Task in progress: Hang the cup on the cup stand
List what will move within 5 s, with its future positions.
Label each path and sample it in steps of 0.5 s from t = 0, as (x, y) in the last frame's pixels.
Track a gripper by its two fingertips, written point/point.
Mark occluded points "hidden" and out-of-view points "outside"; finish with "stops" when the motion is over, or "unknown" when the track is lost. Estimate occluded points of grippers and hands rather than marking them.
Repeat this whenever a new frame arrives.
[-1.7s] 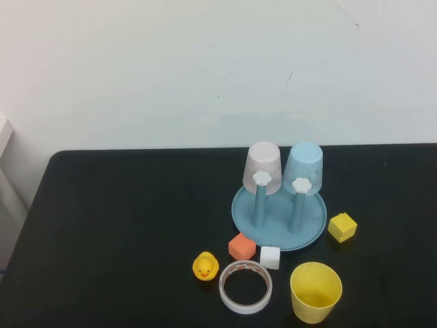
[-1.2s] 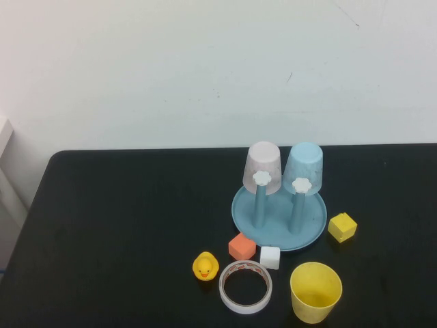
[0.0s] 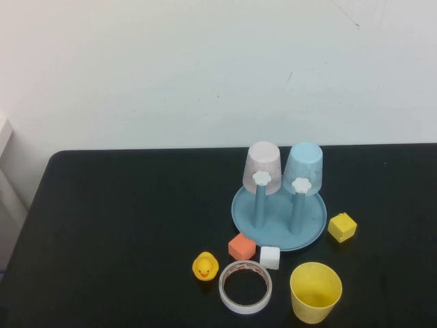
yellow plastic cup: (315, 292) (315, 292) (315, 292) (315, 292) (315, 292) (315, 292) (315, 292) (316, 292) (316, 292) (317, 283) (316, 240)
robot's left gripper: outside outside (47, 229)/(47, 229) (116, 181)/(116, 181) (203, 216)/(204, 216) (248, 259)/(248, 259) (304, 280)/(304, 280) (313, 275)/(339, 298) (305, 289)/(329, 306) (319, 294)/(320, 295) (325, 229)/(325, 230)

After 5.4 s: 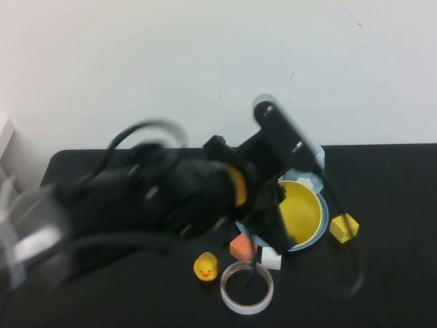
yellow plastic cup: (294, 212) (274, 185) (276, 175) (277, 171) (276, 172) (265, 178) (258, 171) (258, 144) (256, 154) (260, 161) (260, 154)
robot's left gripper: (297, 208)/(298, 209) (278, 168)/(278, 169) (277, 158)/(278, 159) (283, 150)/(284, 151) (284, 150)/(284, 151) (265, 161)/(266, 162) (269, 145)/(270, 146) (272, 127)/(273, 128) (270, 133)/(270, 134) (276, 141)/(276, 143) (287, 142)/(287, 143)
robot's right gripper: outside (433, 316)/(434, 316) (341, 210)/(342, 222) (319, 189)/(325, 226) (315, 189)/(326, 190) (316, 163)/(320, 140) (319, 147)/(332, 145) (280, 150)/(284, 173) (281, 143)/(286, 178) (277, 136)/(281, 181) (263, 123)/(269, 165)

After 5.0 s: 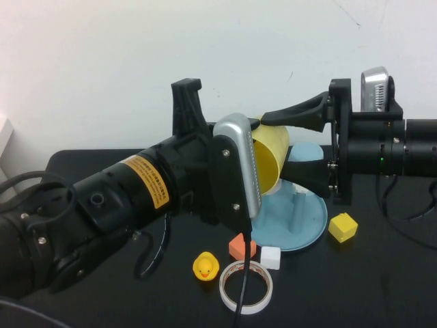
yellow plastic cup: (260, 154) (259, 148) (264, 147) (271, 149) (285, 143) (309, 125) (334, 107) (316, 121) (287, 142) (268, 161) (265, 175)
robot's left gripper: (287, 142)/(287, 143) (292, 140)/(292, 142) (301, 142)/(301, 144) (299, 137)/(299, 139) (282, 112)/(290, 135) (225, 101)/(247, 130) (209, 222)/(211, 223) (172, 270)/(173, 270) (166, 281)/(166, 281) (163, 286)/(163, 287) (160, 288)/(160, 288)
robot's right gripper: (263, 123)/(269, 165) (261, 120)/(268, 159) (248, 124)/(257, 169) (247, 122)/(256, 161) (254, 96)/(263, 132) (294, 83)/(309, 96) (303, 108)/(322, 77) (281, 144)/(293, 114) (247, 156)/(253, 129) (247, 167)/(255, 142) (235, 163)/(247, 140)

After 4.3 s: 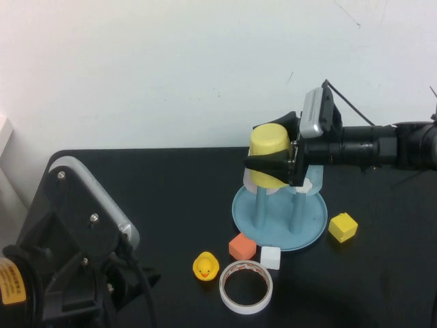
yellow plastic cup: (270, 155) (267, 169) (263, 184) (260, 198) stops
robot's left gripper: (164, 287)/(164, 287) (160, 286)/(161, 286) (157, 293)/(157, 293) (151, 290)/(151, 290) outside outside stops
robot's right gripper: (248, 161)/(255, 136) (238, 165)/(248, 142) (236, 164)/(249, 139) (234, 158)/(239, 146) (269, 93)/(269, 93) (309, 56)/(309, 56) outside outside outside outside outside

